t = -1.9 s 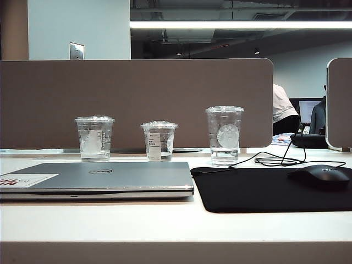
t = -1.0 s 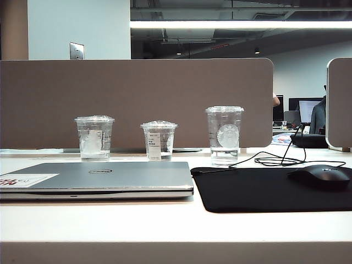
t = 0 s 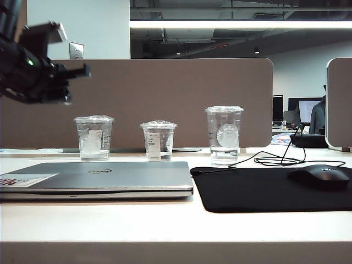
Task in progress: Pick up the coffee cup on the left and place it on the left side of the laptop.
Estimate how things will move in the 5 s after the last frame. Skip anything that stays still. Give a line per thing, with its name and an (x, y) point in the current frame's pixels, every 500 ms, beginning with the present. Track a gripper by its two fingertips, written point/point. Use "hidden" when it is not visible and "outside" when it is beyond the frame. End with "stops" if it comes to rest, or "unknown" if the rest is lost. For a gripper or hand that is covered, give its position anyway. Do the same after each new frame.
clear plastic lidded coffee cup: (95, 138) (95, 138) (95, 138) (95, 138) (95, 138) (94, 137) (95, 137) (94, 131) (88, 113) (31, 107) (5, 117)
robot's left gripper: (70, 98)/(72, 98) (84, 114)/(86, 114) (67, 128)/(105, 124) (73, 137)/(109, 131) (77, 145)/(111, 140) (77, 145)/(110, 140) (81, 144)/(113, 140) (92, 143)/(103, 141) (85, 115)/(97, 114) (31, 101)/(45, 100) outside/(1, 121)
robot's right gripper: outside (316, 10)/(316, 10) (315, 10)/(315, 10) (315, 14)/(315, 14) (315, 14)/(315, 14) (314, 15)/(314, 15) (314, 15)/(314, 15) (315, 20)/(315, 20) (315, 20)/(315, 20) (313, 19)/(313, 19) (301, 13)/(301, 13)

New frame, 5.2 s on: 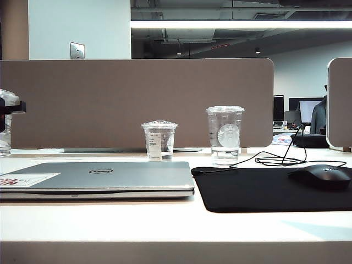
clear plastic lidded coffee cup: (2, 122) (2, 128) (4, 141) (6, 144) stops
robot's left gripper: outside/(2, 124) outside/(3, 126) outside/(5, 148) outside/(13, 155) outside/(1, 148) outside outside outside outside outside outside

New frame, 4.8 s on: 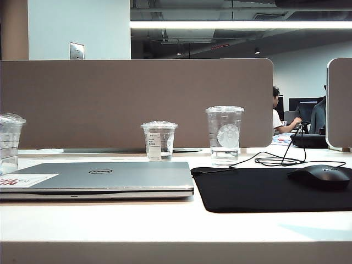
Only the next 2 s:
robot's right gripper: (292, 10)/(292, 10) (293, 12)/(293, 12) outside outside outside

